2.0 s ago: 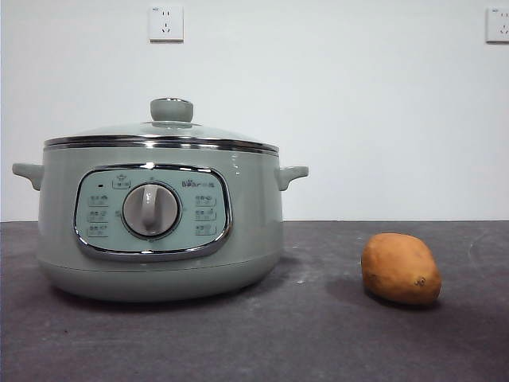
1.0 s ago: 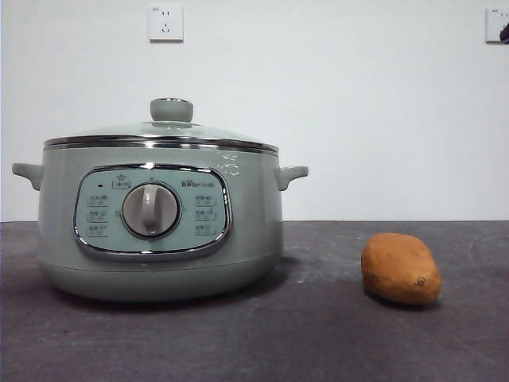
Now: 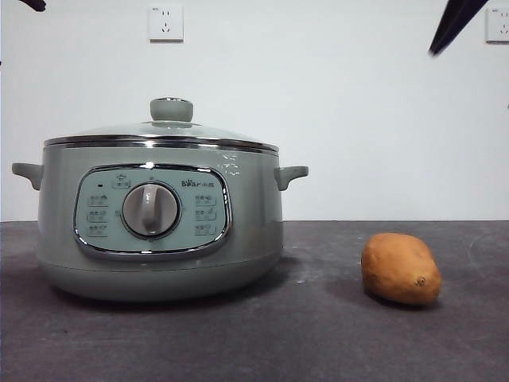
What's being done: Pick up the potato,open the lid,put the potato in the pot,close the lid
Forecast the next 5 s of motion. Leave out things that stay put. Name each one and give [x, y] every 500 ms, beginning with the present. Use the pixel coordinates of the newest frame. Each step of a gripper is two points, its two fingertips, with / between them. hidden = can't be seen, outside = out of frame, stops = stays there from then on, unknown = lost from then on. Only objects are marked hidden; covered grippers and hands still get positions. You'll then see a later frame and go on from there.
orange-brown potato: [401, 269] [402, 269] [407, 270] [431, 198] [442, 158] [443, 158] [441, 158] [370, 76] [208, 99] hidden hidden
glass pot lid with knob: [162, 132] [162, 132] [162, 132] [162, 132] [162, 132] [162, 132] [152, 106] hidden hidden hidden hidden
left gripper: [1, 63]/[44, 10] [1, 63]/[44, 10] [0, 64]/[43, 11] [0, 81]/[21, 37] [137, 78]/[187, 57] [152, 118]/[195, 113] [139, 86]/[184, 79] outside outside outside outside
right gripper: [432, 55]/[507, 107] [366, 196]/[453, 205] [367, 268]/[440, 264] [387, 201]/[469, 193] [397, 162]/[483, 154] [398, 162]/[484, 154] [395, 160]/[481, 153] [335, 73]/[406, 78] [178, 94]/[235, 105] [152, 183]/[201, 190] [137, 204]/[208, 212]

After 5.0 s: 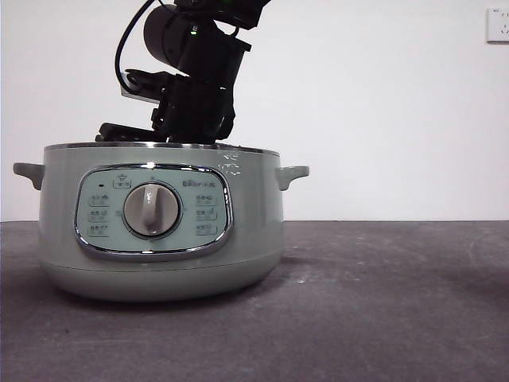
glass pot lid with knob: hidden hidden [133, 83] [168, 128] [162, 131] stops
left gripper: outside outside [127, 59]/[173, 59] [158, 114]/[201, 112] [154, 119]/[196, 116] [154, 120]/[197, 117] [157, 90]/[208, 74] outside outside outside outside
right gripper: [137, 205]/[208, 213] [204, 39]/[274, 59] outside outside outside outside outside outside [421, 40]/[425, 48] [431, 58]/[437, 67] [432, 62]/[439, 72]

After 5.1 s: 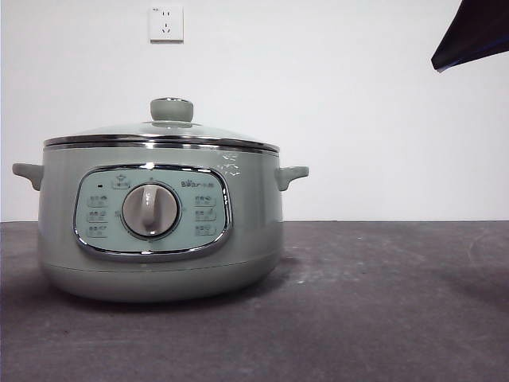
right gripper: [432, 62]/[439, 72] [433, 62]/[439, 72] [433, 62]/[439, 72] [452, 53]/[458, 63] [482, 40]/[488, 49] outside outside outside outside outside outside

